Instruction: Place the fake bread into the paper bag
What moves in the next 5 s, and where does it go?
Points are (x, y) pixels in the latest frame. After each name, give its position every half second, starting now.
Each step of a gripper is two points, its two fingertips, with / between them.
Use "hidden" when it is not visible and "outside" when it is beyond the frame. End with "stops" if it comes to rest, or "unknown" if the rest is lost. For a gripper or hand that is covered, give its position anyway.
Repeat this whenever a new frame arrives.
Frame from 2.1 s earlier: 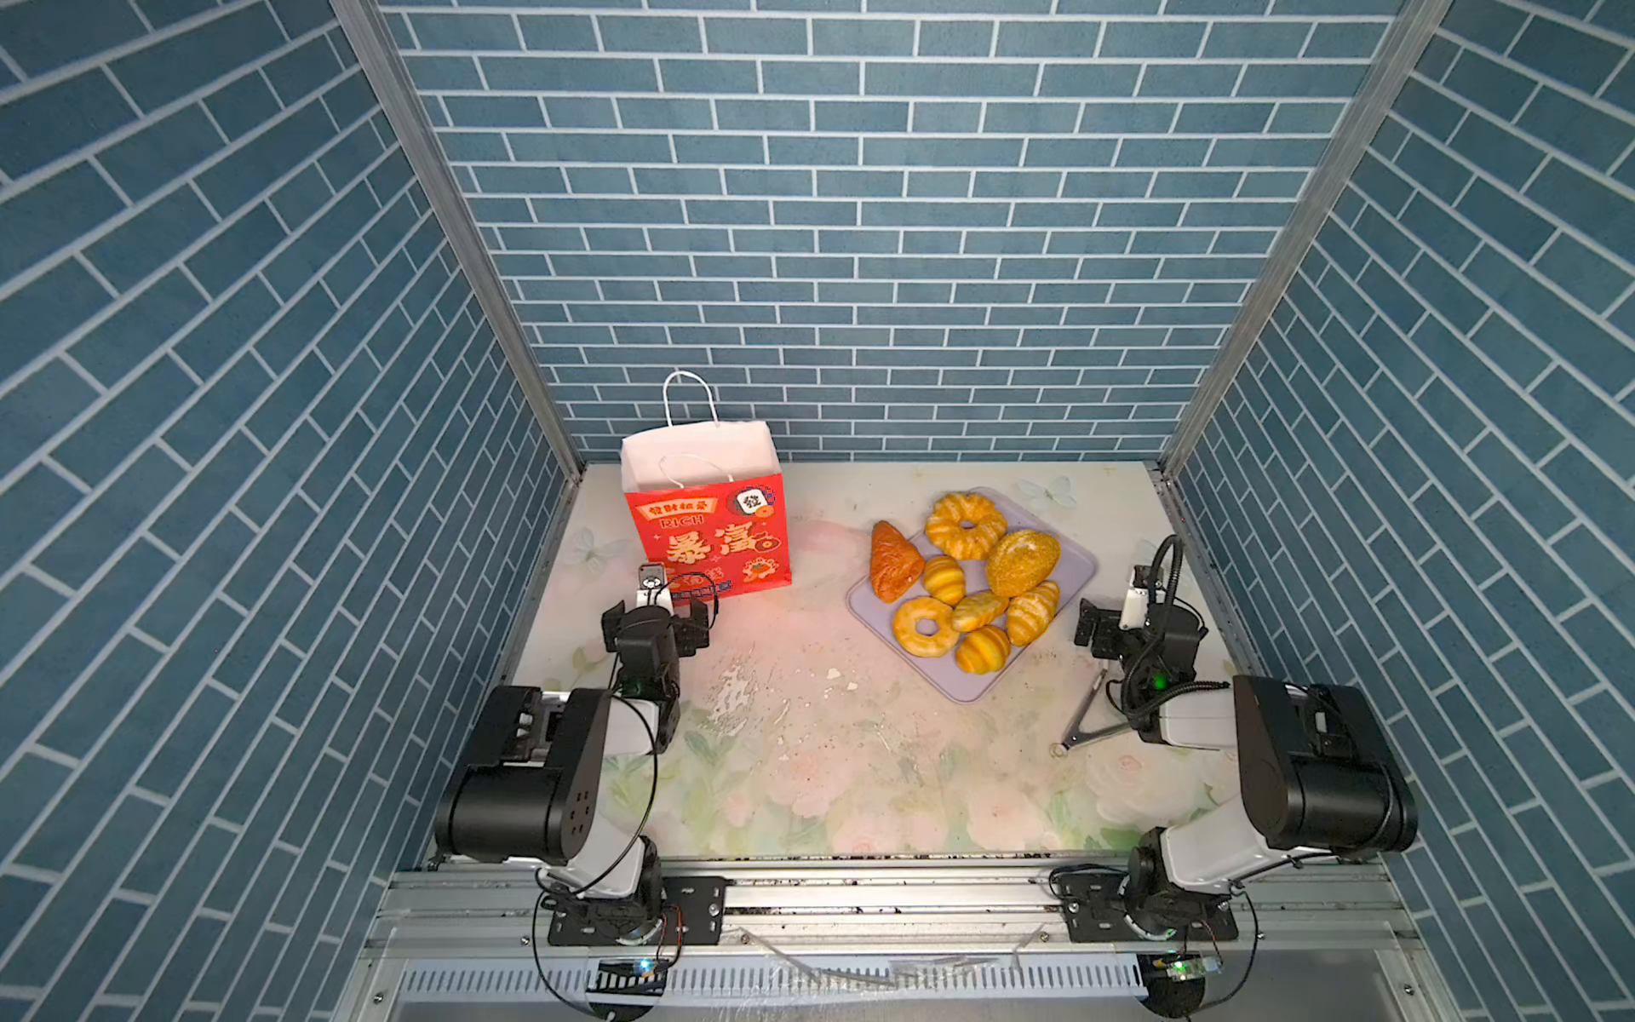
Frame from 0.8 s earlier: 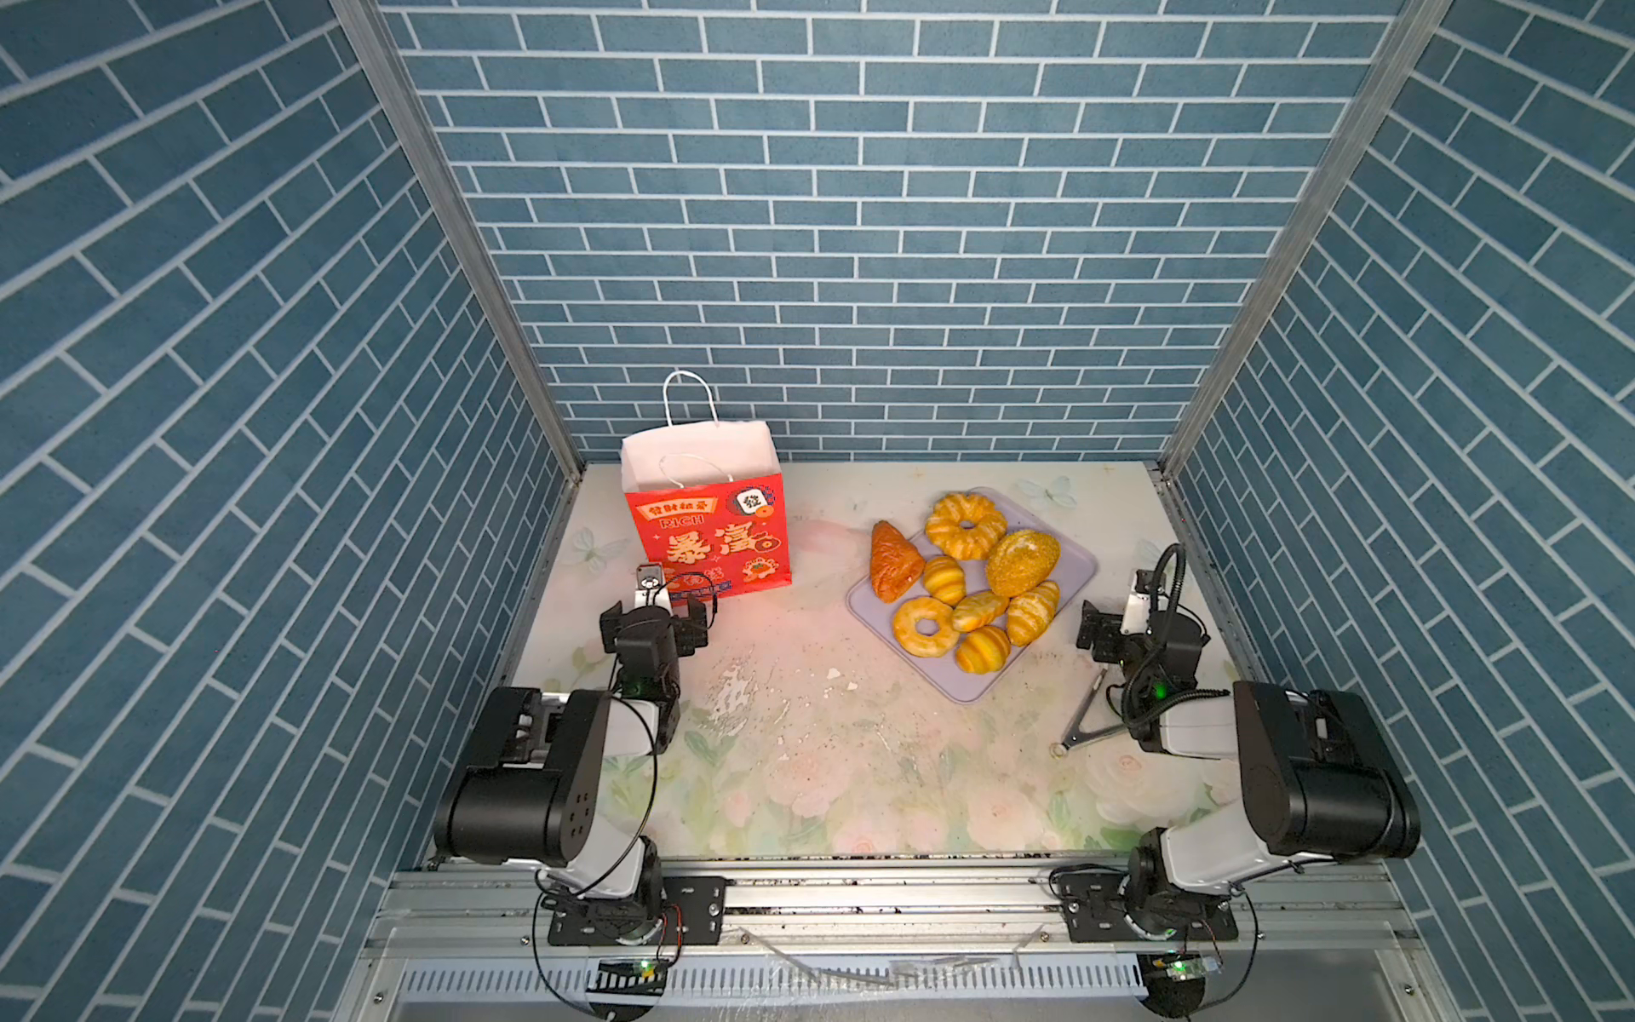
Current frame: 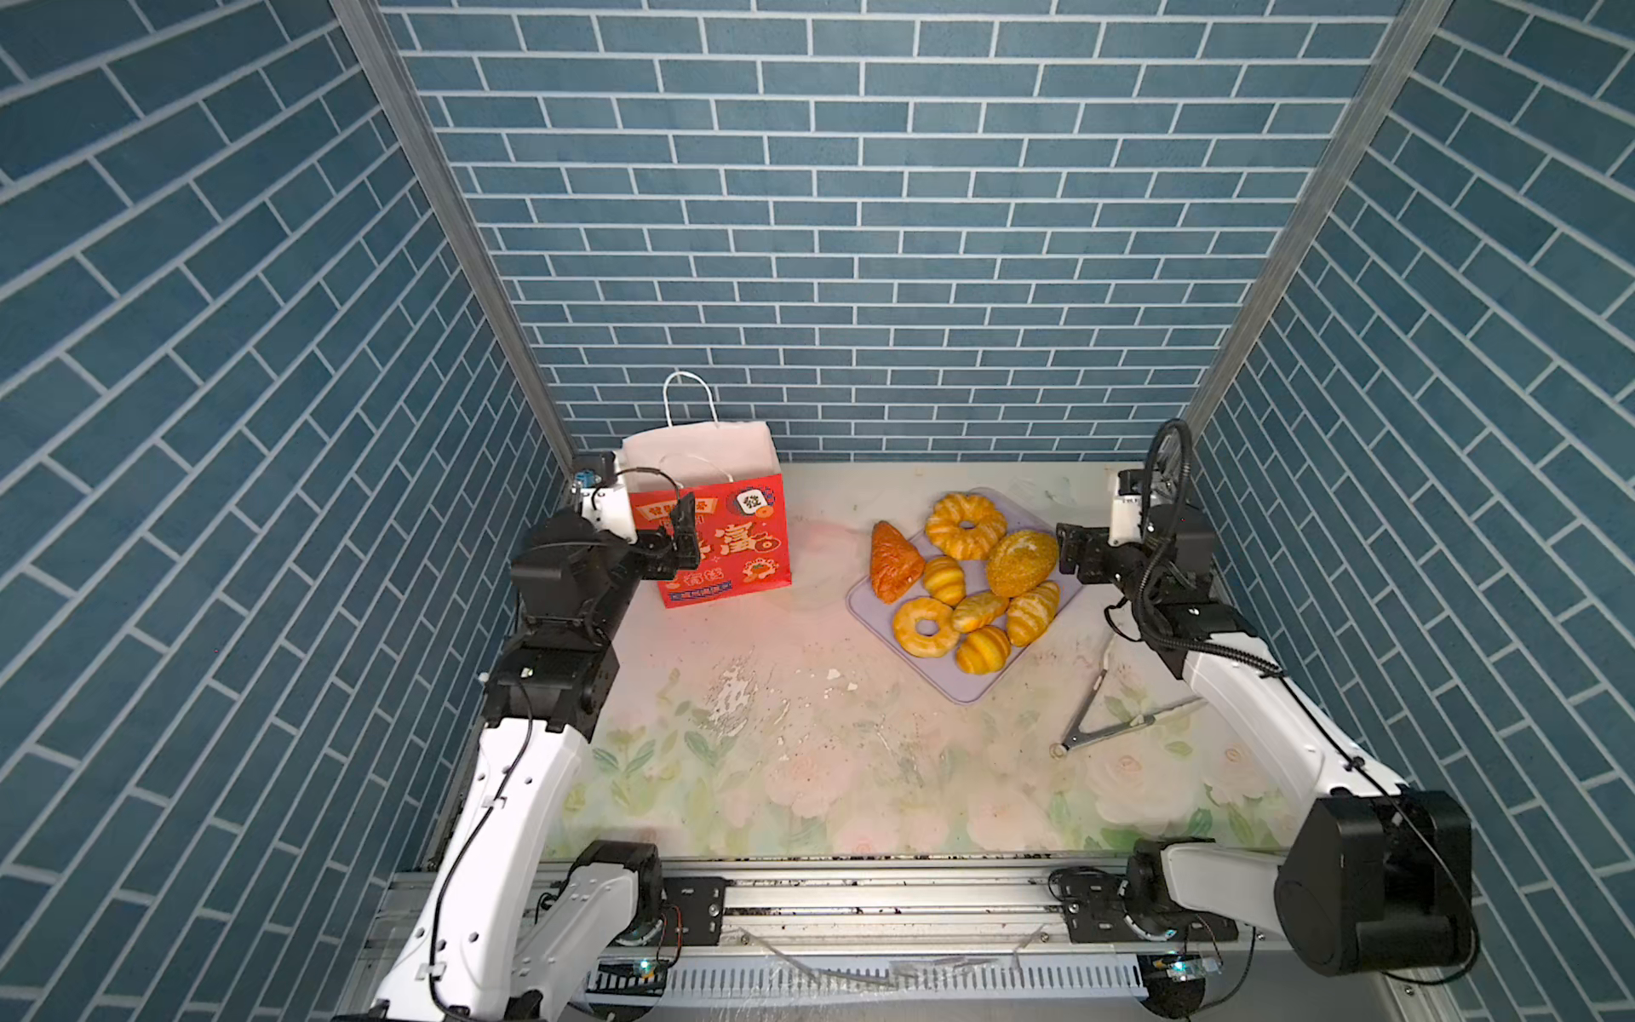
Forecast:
red paper bag: (710, 514) (710, 514) (716, 516) (745, 529) (756, 563) (761, 603) (736, 608) (736, 608) (736, 608) (750, 597) (769, 582)
robot's left gripper: (616, 496)/(693, 498) (703, 500)/(760, 476) (716, 464)/(738, 449) (750, 448)/(750, 448) (746, 465)/(746, 465) (701, 495)/(733, 487) (648, 511)/(697, 499) (645, 525)/(691, 515) (652, 532)/(679, 526) (673, 529)/(674, 528) (700, 512)/(700, 512)
robot's right gripper: (1059, 527)/(1114, 526) (983, 523)/(1030, 514) (985, 532)/(1030, 524) (985, 534)/(1028, 525) (983, 532)/(1026, 522) (961, 523)/(1005, 512) (925, 516)/(966, 504) (835, 510)/(863, 488) (773, 527)/(788, 506) (774, 503)/(774, 502) (813, 494)/(814, 493)

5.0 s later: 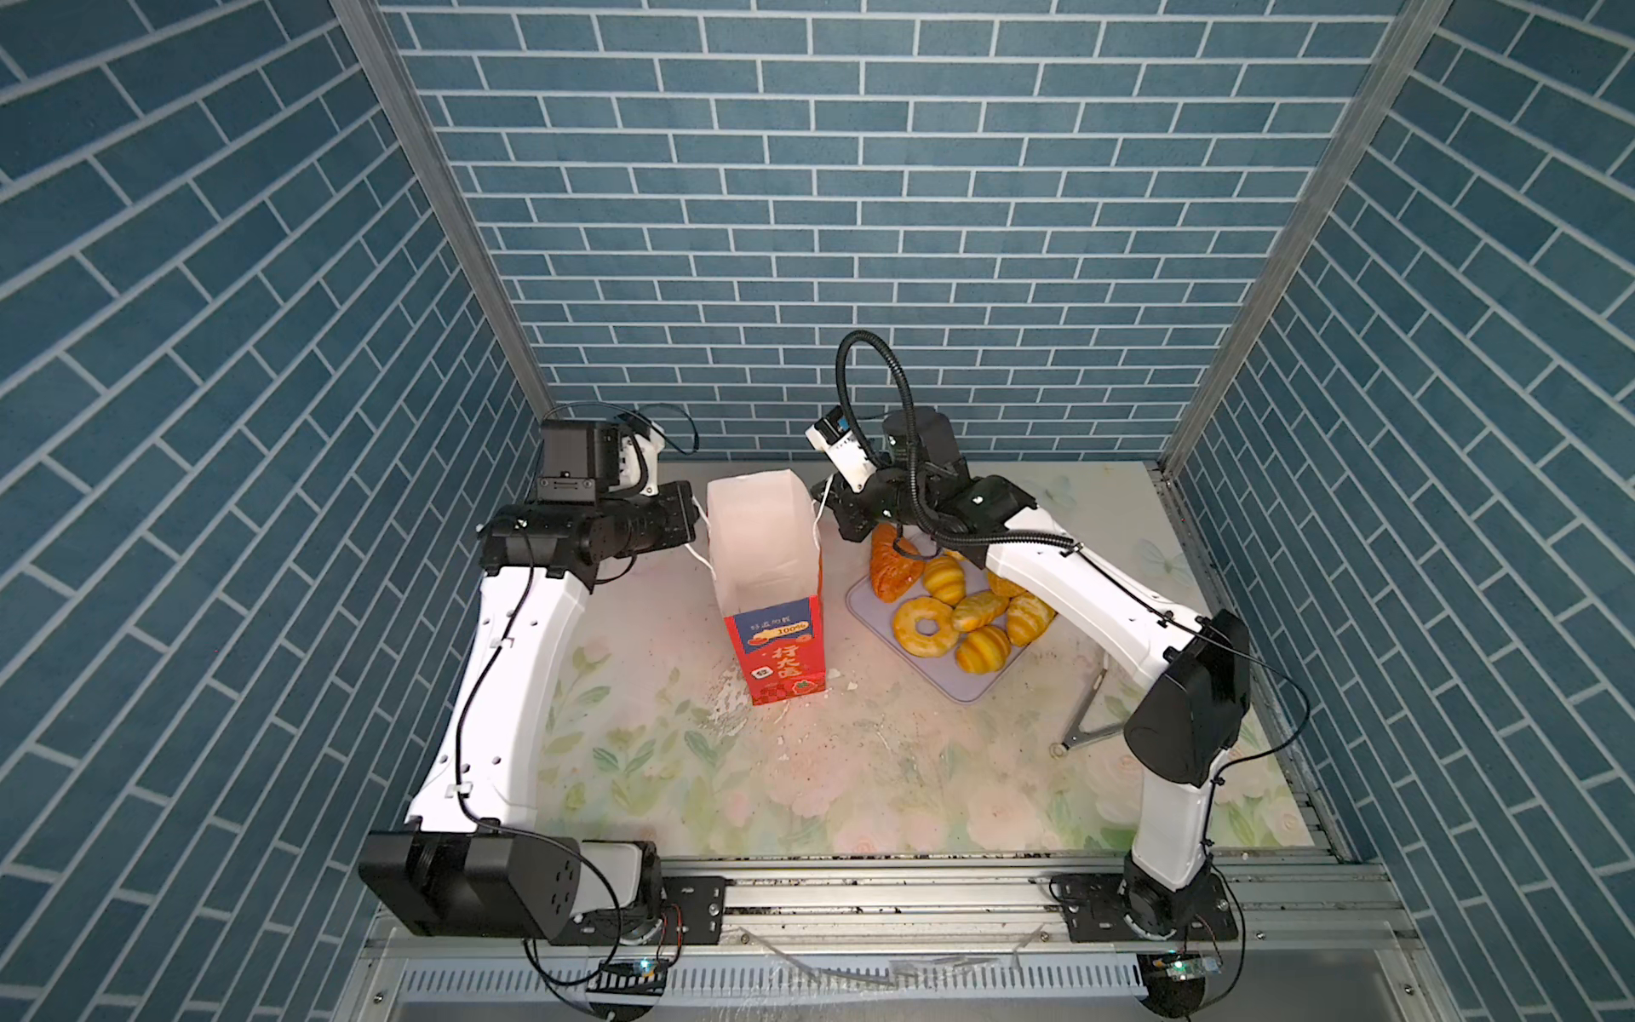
metal tongs with white tips: (1119, 703) (1119, 703) (1119, 703) (1119, 703) (1119, 703) (1119, 703) (1119, 703) (1117, 700) (1111, 683) (1112, 664) (1113, 663)
robot's left gripper: (698, 513)/(698, 513) (709, 503)/(709, 503) (699, 500)/(720, 496) (653, 483)/(700, 479) (649, 479)/(696, 474) (650, 476)/(696, 472) (651, 482)/(697, 476) stops
robot's right gripper: (812, 493)/(812, 493) (831, 508)/(863, 479) (907, 503)/(954, 474) (1016, 539)/(1068, 540) (1084, 626)/(1138, 647) (1086, 664)/(1143, 699) (1085, 690)/(1138, 739) (1077, 694)/(1127, 742) (1083, 682)/(1122, 706) (1094, 677)/(1140, 689) (1097, 662)/(1158, 687)

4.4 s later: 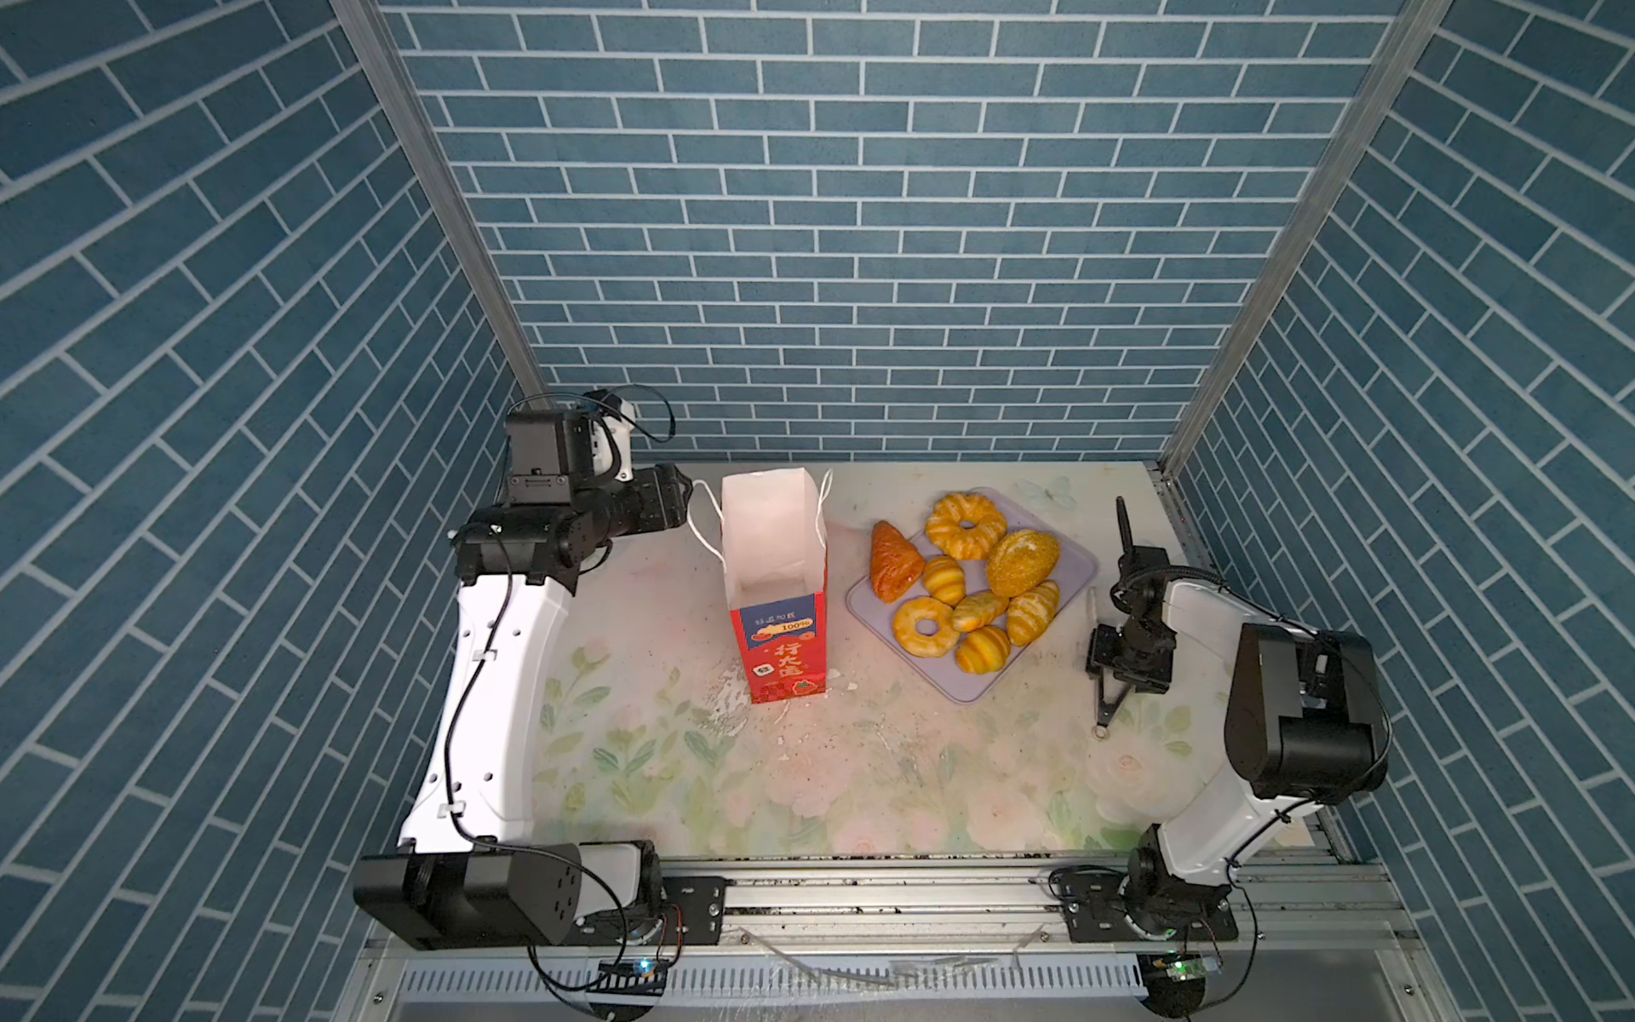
metal tongs with white tips: (1111, 664) (1112, 663) (1113, 662) (1114, 662) (1114, 662) (1116, 659) (1124, 651) (1138, 635) (1148, 625) (1157, 591) (1083, 552)
robot's right gripper: (1094, 677)/(1135, 689) (1096, 665)/(1156, 688) (1091, 672)/(1147, 697) (1091, 679)/(1136, 700) (1092, 681)/(1135, 701) (1096, 683)/(1130, 698) (1105, 669)/(1131, 680) (1126, 650)/(1154, 658) (1130, 645)/(1159, 652) (1151, 612)/(1183, 618) (1085, 574)/(1114, 572)

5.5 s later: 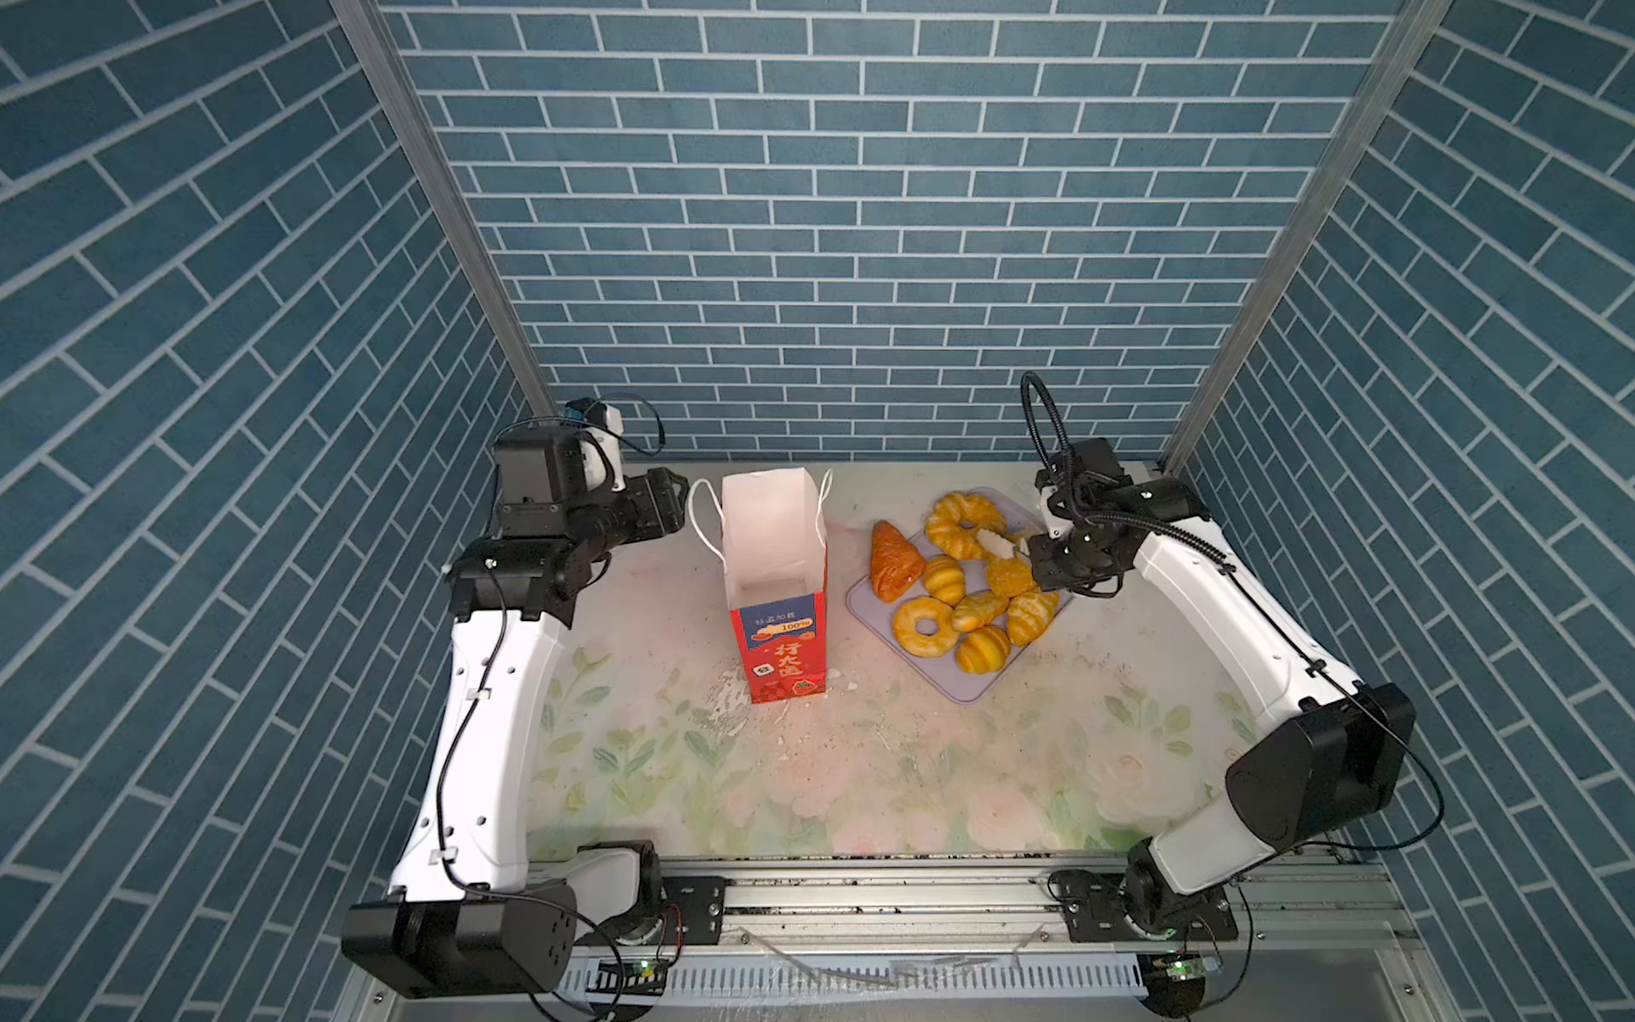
metal tongs with white tips: (1032, 547) (1028, 551) (1024, 554) (1036, 563) (1045, 569) (1044, 559) (1026, 522) (946, 498) (865, 474) (828, 486) (819, 522)
large oval bread loaf: (1022, 562) (1022, 562) (1022, 562) (1023, 561) (1023, 559) (1016, 546) (987, 498) (899, 471) (812, 445) (776, 456) (774, 493)
robot's left gripper: (638, 493)/(685, 484) (640, 493)/(687, 484) (640, 493)/(687, 485) (640, 493)/(688, 485) (641, 493)/(688, 485) (643, 494)/(689, 485) (649, 497)/(694, 489) (653, 501)/(697, 492) (673, 496)/(699, 489) (685, 504)/(688, 503) (680, 507)/(680, 507)
robot's right gripper: (1037, 575)/(1065, 570) (1033, 584)/(1070, 586) (1023, 579)/(1055, 584) (1034, 586)/(1060, 590) (1044, 589)/(1070, 592) (1049, 593)/(1074, 593) (1039, 537)/(1064, 534) (959, 482)/(982, 473) (900, 487)/(921, 472) (858, 523)/(878, 505) (856, 550)/(875, 531)

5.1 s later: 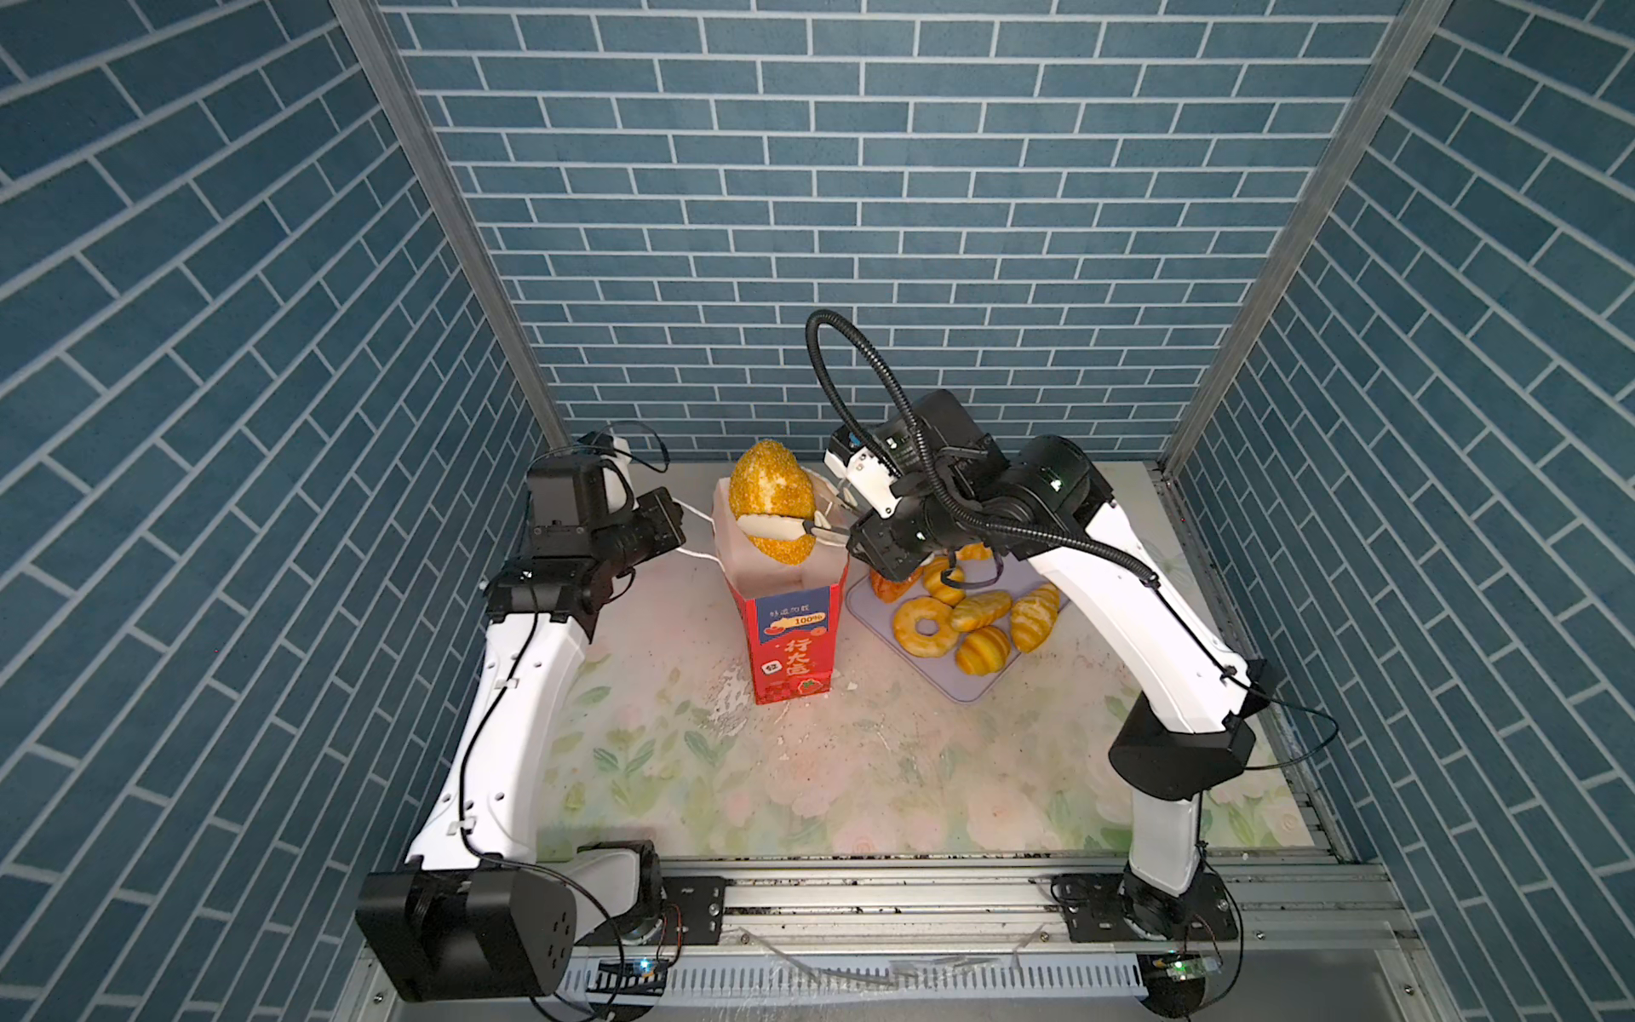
metal tongs with white tips: (817, 529) (829, 504) (903, 461) (985, 457) (1053, 512) (1065, 580) (1055, 600) (1055, 611) (1055, 598) (1054, 572) (1040, 551)
large oval bread loaf: (774, 501) (749, 589) stops
yellow striped croissant: (1035, 616) (1035, 616) (1035, 616) (1035, 616) (1035, 616) (1035, 616) (1032, 618) (1030, 621) (1028, 608) (1024, 580) (1007, 559)
robot's right gripper: (852, 548)/(876, 526) (852, 540)/(882, 512) (925, 499)/(956, 478) (996, 480)/(1030, 470) (1056, 538)/(1090, 538) (1067, 605)/(1096, 605) (1056, 623)/(1085, 623) (1057, 639)/(1084, 639) (1059, 621)/(1078, 621) (1064, 598)/(1082, 599) (1049, 576)/(1066, 576)

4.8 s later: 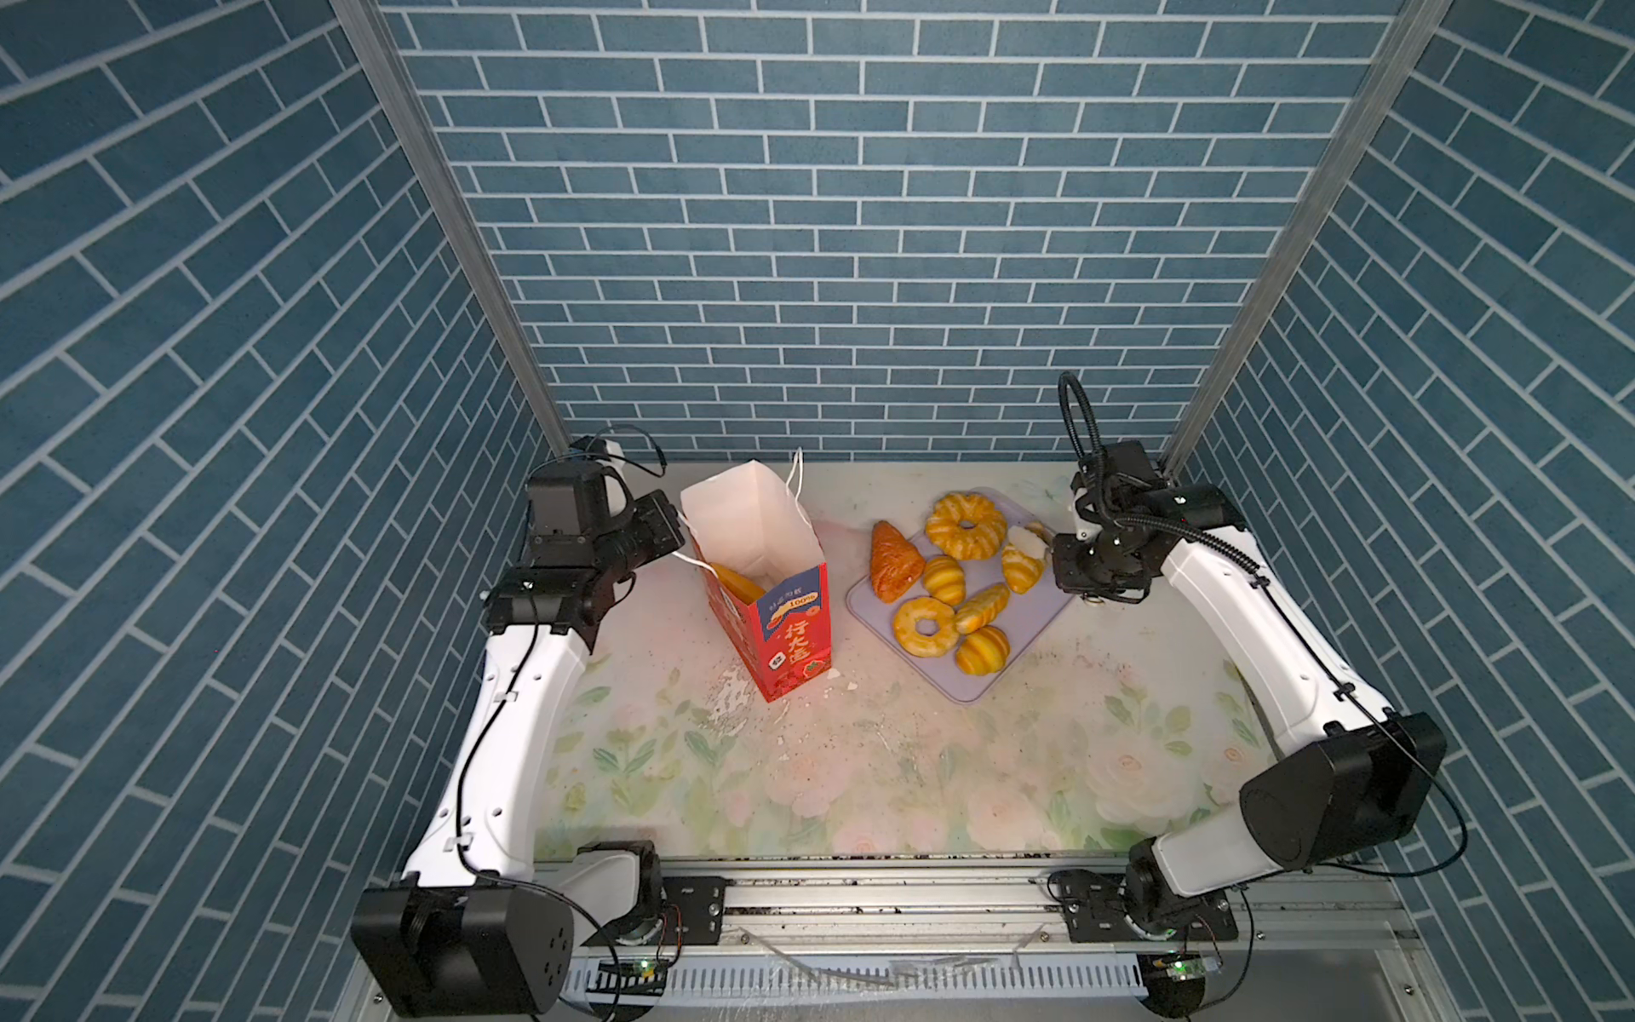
metal tongs with white tips: (1053, 554) (1022, 547) (1014, 533) (1006, 505) (962, 443) (839, 489) (802, 512) (876, 463) (1007, 477) (1007, 557) (1016, 591)
yellow striped croissant: (1022, 560) (984, 557) (975, 537) (966, 500) (901, 424) (782, 485) hidden hidden hidden hidden hidden
robot's right gripper: (1060, 579)/(1078, 580) (1027, 576)/(1043, 576) (1018, 558)/(1034, 556) (1015, 534)/(1031, 532) (984, 478)/(1002, 472) (857, 516)/(869, 504) (834, 548)/(856, 524) (876, 500)/(903, 475) (1023, 510)/(1057, 500) (1017, 583)/(1048, 578) (1022, 614)/(1052, 616)

